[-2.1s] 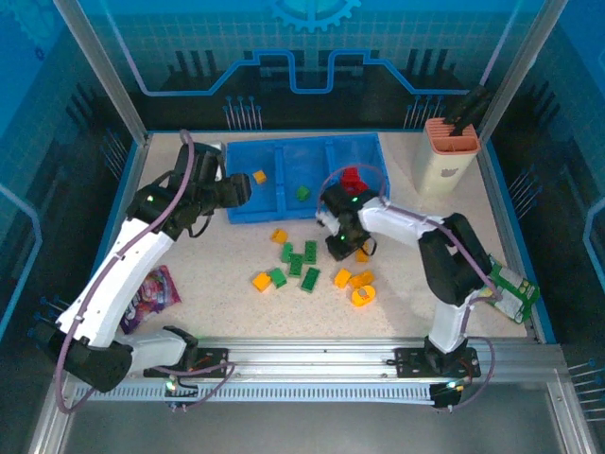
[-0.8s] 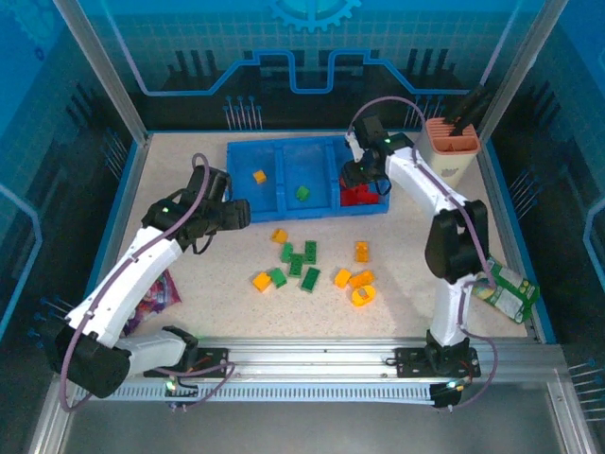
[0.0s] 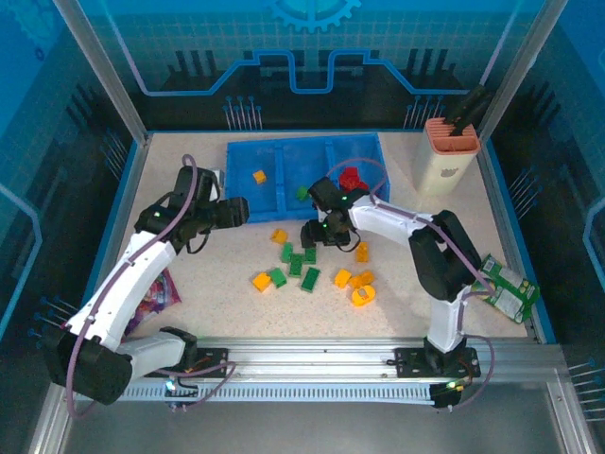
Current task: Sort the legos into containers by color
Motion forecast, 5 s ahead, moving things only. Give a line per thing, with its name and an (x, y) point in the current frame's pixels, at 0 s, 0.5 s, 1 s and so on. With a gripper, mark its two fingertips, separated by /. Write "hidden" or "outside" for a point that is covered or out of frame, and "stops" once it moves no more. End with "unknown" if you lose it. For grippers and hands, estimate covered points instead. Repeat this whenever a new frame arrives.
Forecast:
long green lego brick: (310, 252) (316, 252) hidden hidden hidden (319, 184) stops
robot's right gripper: (308, 245)/(329, 244) (308, 254)/(322, 252) (309, 209)/(317, 206) (306, 181)/(314, 177) (303, 185)/(318, 178) (309, 205)/(324, 200) (304, 262)/(323, 264) (300, 271)/(318, 273) (304, 276)/(322, 277) (317, 284)/(325, 283) (310, 179)/(317, 176)

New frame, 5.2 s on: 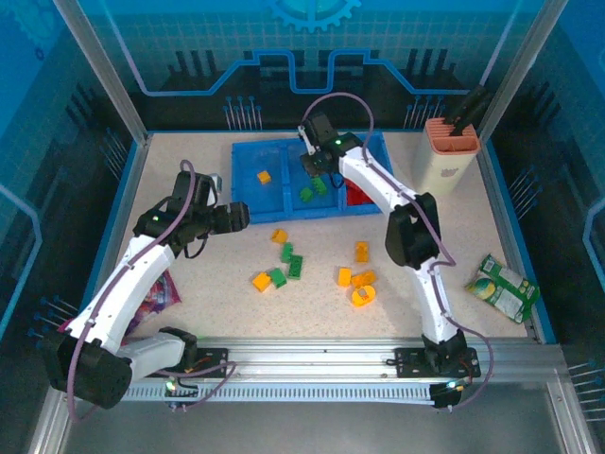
stepped green lego brick: (286, 253) (286, 253) (286, 253) (286, 253) (289, 253) (302, 245) hidden (308, 184) stops
long green lego brick: (295, 267) (295, 267) (295, 267) (295, 267) (297, 268) (304, 273) (304, 273) (304, 273) (304, 273) (307, 270) (319, 253)
robot's left gripper: (212, 218)/(242, 215) (216, 222)/(246, 219) (216, 222)/(248, 218) (218, 219)/(250, 216) (217, 219)/(250, 216) (217, 220)/(250, 216) (215, 220)/(248, 216) (214, 221)/(247, 217) (213, 230)/(247, 223) (214, 233)/(247, 227) (213, 237)/(246, 229)
robot's right gripper: (311, 167)/(318, 165) (302, 168)/(313, 162) (303, 195)/(318, 190) (284, 246)/(299, 245) (281, 258)/(291, 255) (308, 224)/(314, 221) (309, 162)/(316, 160) (308, 169)/(322, 163) (301, 216)/(321, 208) (298, 275)/(319, 267) (312, 272)/(319, 268)

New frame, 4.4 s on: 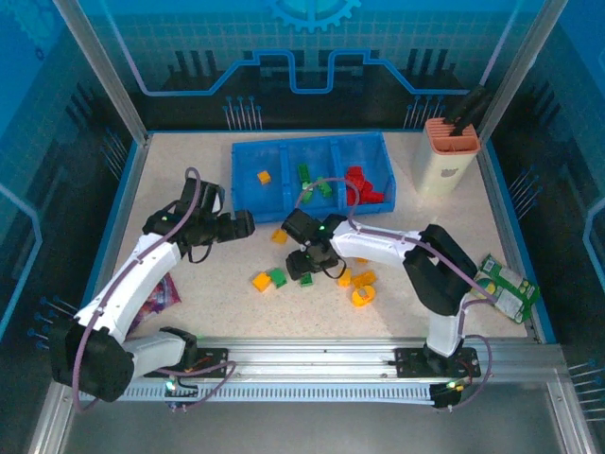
long green lego brick: (304, 273) (316, 257) hidden hidden hidden hidden (319, 174) (319, 174) (319, 174) (319, 174) hidden
robot's right gripper: (298, 272)/(320, 264) (307, 273)/(315, 270) (319, 202)/(326, 198) (306, 165)/(313, 162) (304, 175)/(313, 171) (305, 175)/(322, 168) (285, 256)/(301, 241) (274, 288)/(290, 270) (273, 285)/(285, 271) (279, 281)/(285, 274) (302, 260)/(308, 254)

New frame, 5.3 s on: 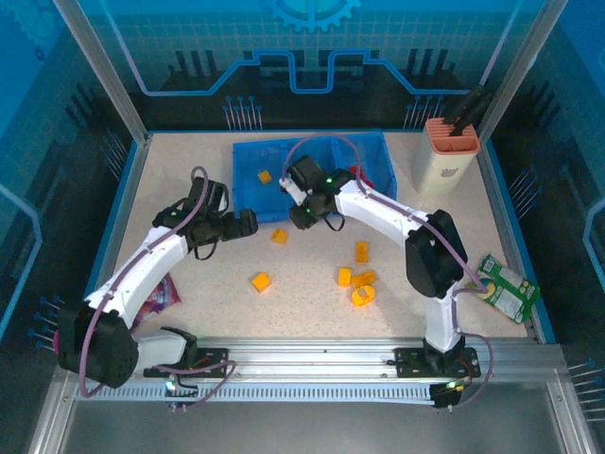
orange lego brick: (261, 281) (261, 281) (261, 281) (261, 281) (260, 282) (258, 285) hidden hidden (268, 183) (270, 192) hidden
robot's left gripper: (218, 233)/(250, 225) (234, 266)/(267, 259) (243, 282)/(274, 271) (245, 289)/(271, 273) (248, 293)/(270, 277) (250, 291)/(262, 284) (264, 225)/(278, 219) (249, 184)/(261, 178) (254, 181)/(269, 175) (243, 173)/(266, 167) (256, 234)/(282, 234)
robot's right gripper: (299, 221)/(306, 216) (302, 182)/(309, 177) (304, 183)/(315, 177) (303, 178)/(317, 169) (305, 178)/(320, 168) (324, 188)/(342, 178) (348, 220)/(370, 210) (358, 229)/(384, 220) (358, 231)/(385, 223) (353, 228)/(378, 219) (353, 223)/(381, 212)

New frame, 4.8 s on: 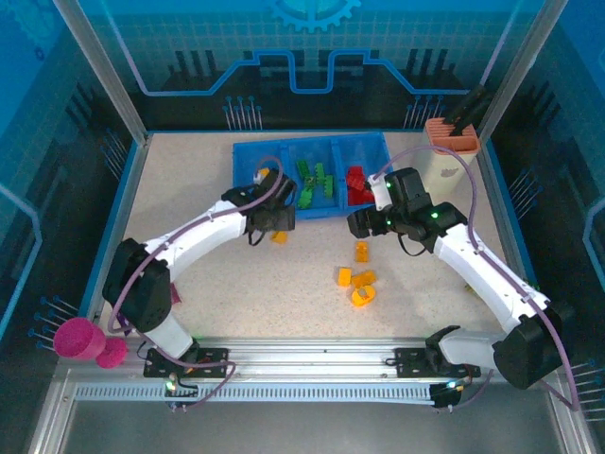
rounded orange lego brick: (279, 236) hidden hidden hidden hidden hidden hidden hidden (252, 187) hidden (252, 187)
robot's left gripper: (259, 218)/(285, 219) (265, 233)/(291, 233) (269, 233)/(295, 236) (271, 236)/(292, 238) (276, 237)/(289, 238) (265, 236)/(277, 236) (249, 165)/(261, 163) (257, 163)/(268, 162) (253, 163)/(272, 161) (254, 168)/(276, 166) (316, 244)/(339, 246)
robot's right gripper: (353, 221)/(380, 211) (354, 224)/(383, 213) (355, 224)/(385, 213) (356, 225)/(386, 214) (355, 227)/(385, 216) (353, 229)/(382, 219) (352, 227)/(382, 216) (353, 222)/(383, 211) (354, 216)/(386, 205) (354, 215)/(386, 203) (387, 196)/(423, 193)

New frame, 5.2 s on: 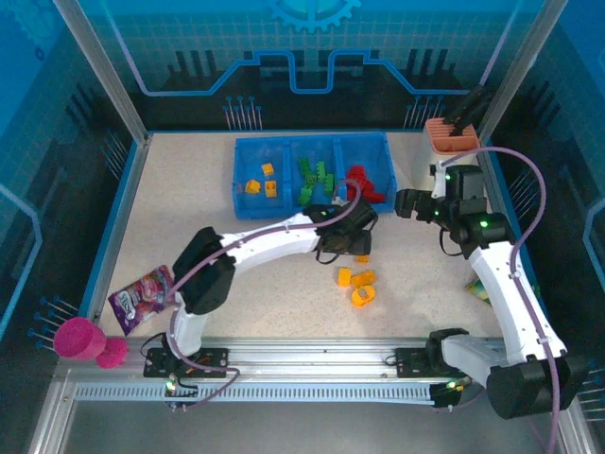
long orange lego brick: (361, 252) (361, 252) (361, 253) hidden hidden hidden (267, 170) (267, 177) hidden hidden (267, 177)
robot's left gripper: (338, 244)/(361, 245) (349, 247)/(371, 250) (350, 252)/(363, 254) (324, 242)/(333, 244) (264, 175)/(274, 173) (252, 173)/(260, 171) (258, 167)/(266, 164) (248, 160)/(263, 156) (277, 205)/(296, 206) (320, 266)/(341, 269) (332, 270)/(354, 273)
robot's right gripper: (402, 198)/(438, 201) (409, 204)/(443, 211) (406, 205)/(440, 211) (407, 204)/(441, 211) (398, 206)/(429, 213) (398, 203)/(429, 210) (400, 210)/(431, 216) (400, 212)/(433, 217) (399, 208)/(431, 212) stops

